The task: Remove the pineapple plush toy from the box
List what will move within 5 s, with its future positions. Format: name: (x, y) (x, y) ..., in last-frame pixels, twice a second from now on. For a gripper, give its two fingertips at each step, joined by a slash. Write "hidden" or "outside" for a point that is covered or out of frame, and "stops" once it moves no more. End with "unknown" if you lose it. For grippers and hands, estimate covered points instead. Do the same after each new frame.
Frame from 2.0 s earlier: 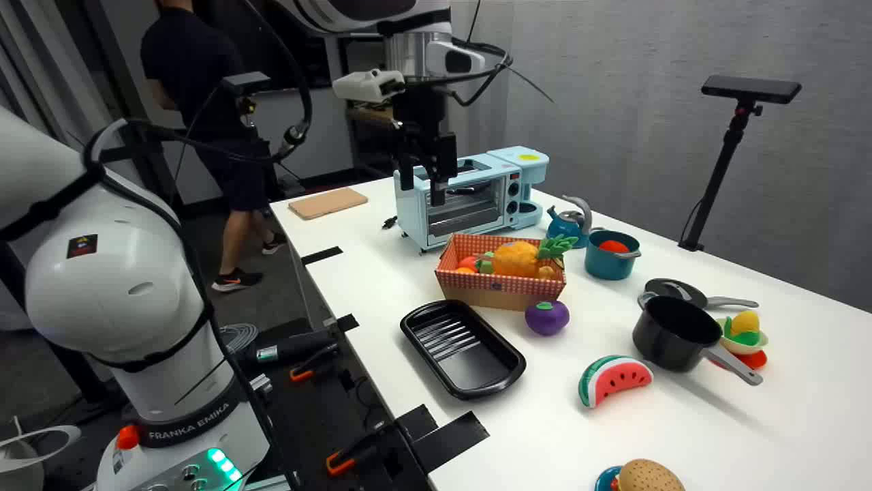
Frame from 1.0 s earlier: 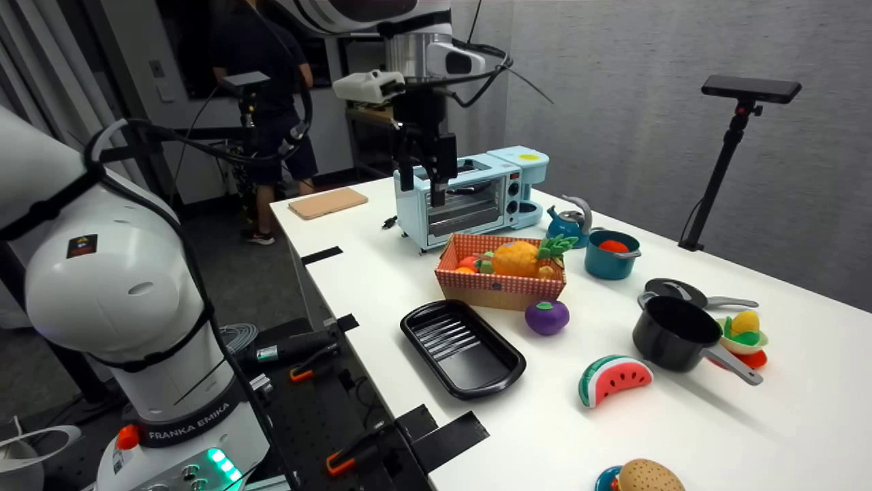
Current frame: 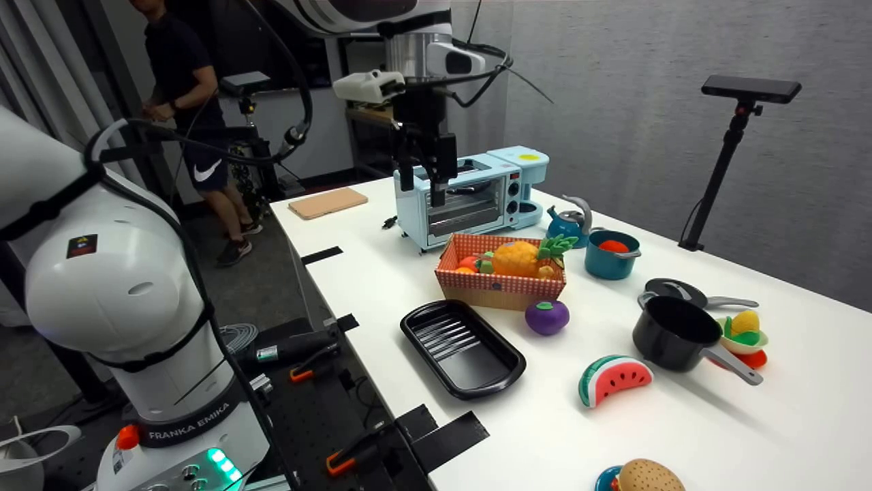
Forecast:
gripper: (439, 205)/(411, 191) (441, 206)/(412, 192) (465, 197)/(435, 184) (507, 190)/(475, 178) (548, 194)/(514, 182) (564, 205)/(529, 192) (570, 225)/(535, 213) (575, 240)/(539, 228) (574, 255)/(537, 245) (576, 263)/(535, 257) (581, 259)/(537, 255)

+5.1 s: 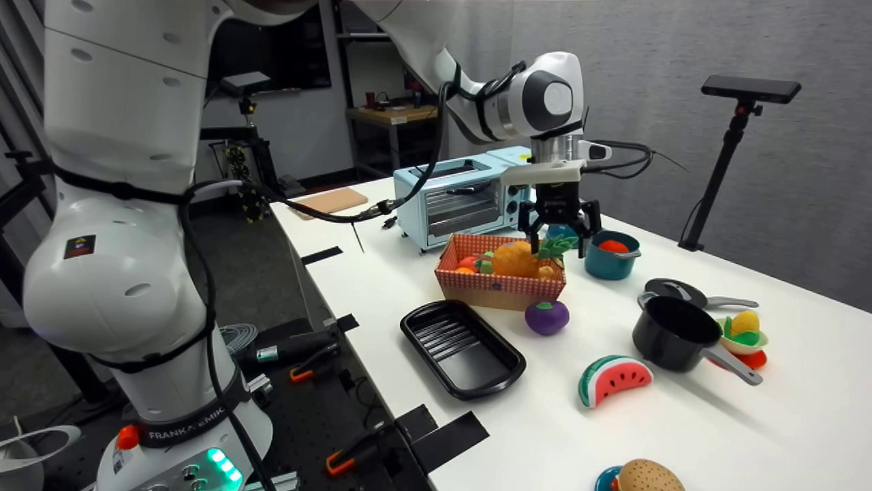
pineapple plush toy: (529, 258) (529, 259) (530, 258) (530, 258) (529, 259) (529, 263) (534, 266) (538, 270) (544, 271) (554, 266) (571, 226)
gripper: (582, 256)/(538, 253) (589, 243)/(549, 242) (588, 243)/(573, 243) (600, 243)/(568, 243) (603, 245)/(559, 244) (599, 264)/(556, 261) (597, 277)/(555, 272) (584, 284)/(566, 281) (580, 284)/(580, 284) (583, 252)/(582, 252) (590, 194)/(590, 194)

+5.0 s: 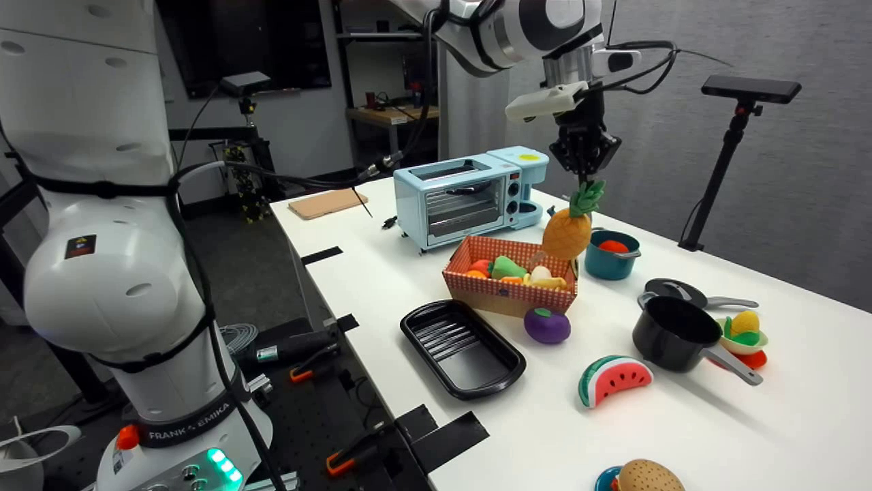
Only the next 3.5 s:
pineapple plush toy: (571, 226) (577, 225) (606, 224) (617, 226) (628, 228) (627, 262) (622, 320) (622, 337)
gripper: (590, 194)/(590, 194) (600, 192)/(599, 192) (629, 188)/(628, 188) (640, 188)/(639, 188) (647, 189)/(627, 183) (656, 185)/(613, 174) (651, 185)/(609, 173) (644, 184)/(603, 172)

